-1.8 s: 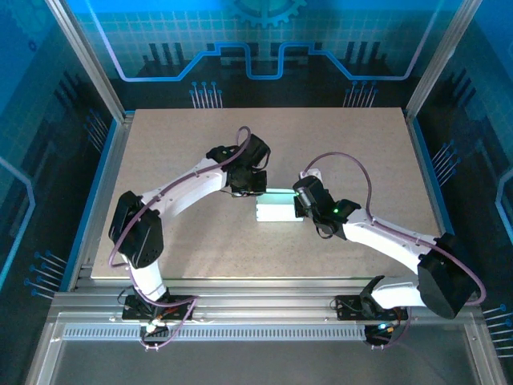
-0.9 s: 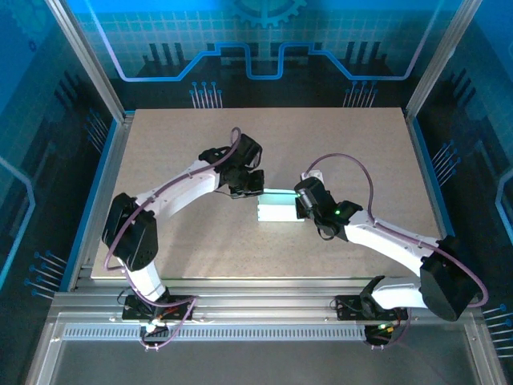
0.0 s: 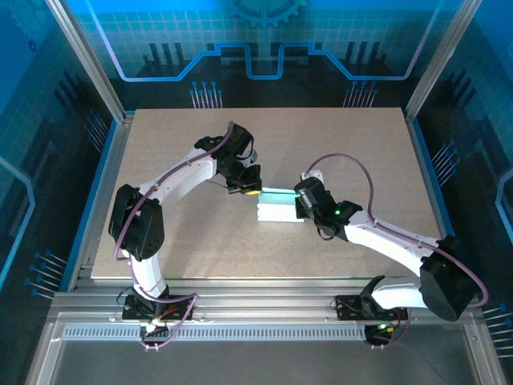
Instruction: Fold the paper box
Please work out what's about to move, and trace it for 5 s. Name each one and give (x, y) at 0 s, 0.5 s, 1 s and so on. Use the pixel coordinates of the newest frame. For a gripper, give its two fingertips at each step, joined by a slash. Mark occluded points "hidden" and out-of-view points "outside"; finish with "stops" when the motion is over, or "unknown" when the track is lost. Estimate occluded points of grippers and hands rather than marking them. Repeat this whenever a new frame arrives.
mint green paper box: (281, 205) (281, 207) (282, 207) (285, 205) (290, 204) stops
robot's left gripper: (259, 192)/(259, 192) (258, 199)/(259, 199) (259, 202)/(259, 202) (262, 201)/(262, 201) (266, 201)/(267, 201) (269, 200)/(269, 200) (266, 201)/(271, 202) (263, 207)/(274, 212) (257, 208)/(279, 216) (259, 198)/(275, 193) (266, 202)/(274, 199)
robot's right gripper: (306, 198)/(307, 198) (307, 198)/(307, 198) (307, 199)/(307, 199) (306, 204)/(311, 203) (298, 201)/(323, 196) (310, 186)/(327, 196) (308, 195)/(321, 205) (308, 194)/(319, 204) stops

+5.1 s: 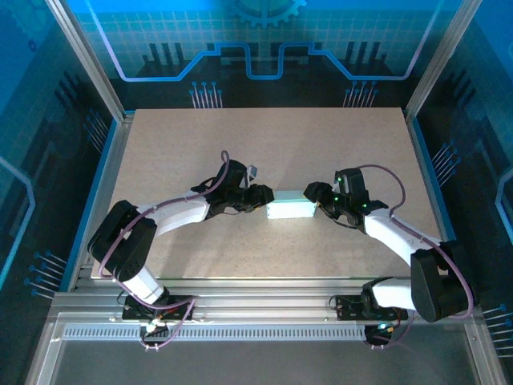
robot's left gripper: (266, 202)/(273, 199) (267, 200)/(272, 198) (267, 200)/(272, 198) (268, 200)/(272, 198) (268, 200)/(272, 198) (268, 200)/(273, 197) (270, 198)/(272, 197) (267, 198)/(273, 195) (255, 200)/(275, 192) (266, 169)/(281, 186) (277, 185)/(281, 198)
robot's right gripper: (306, 193)/(317, 202) (305, 193)/(318, 204) (312, 190)/(322, 200) (315, 198)/(319, 204) (317, 197)/(322, 204) (316, 190)/(322, 196) (318, 188)/(319, 189) (315, 188)/(322, 194) (316, 181)/(334, 190) (318, 184)/(339, 189) (322, 185)/(344, 189)

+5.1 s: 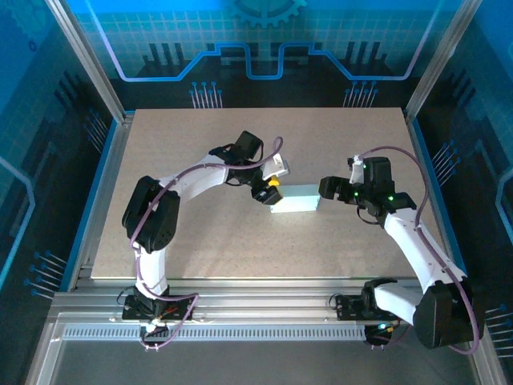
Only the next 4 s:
mint green paper box: (294, 198) (294, 200) (296, 201) (276, 184) (261, 170) stops
robot's left gripper: (278, 186)/(281, 199) (279, 190)/(282, 202) (281, 192)/(282, 201) (262, 178)/(265, 188) (254, 166)/(256, 176) (255, 169)/(260, 192) (222, 162)/(245, 182) (168, 186)/(196, 189) (168, 183)/(195, 183)
robot's right gripper: (322, 185)/(344, 189) (322, 185)/(344, 189) (322, 185)/(344, 189) (322, 186)/(343, 190) (321, 187)/(343, 190) (322, 186)/(343, 190) (327, 179)/(354, 180) (338, 187)/(366, 186) (332, 183)/(359, 179)

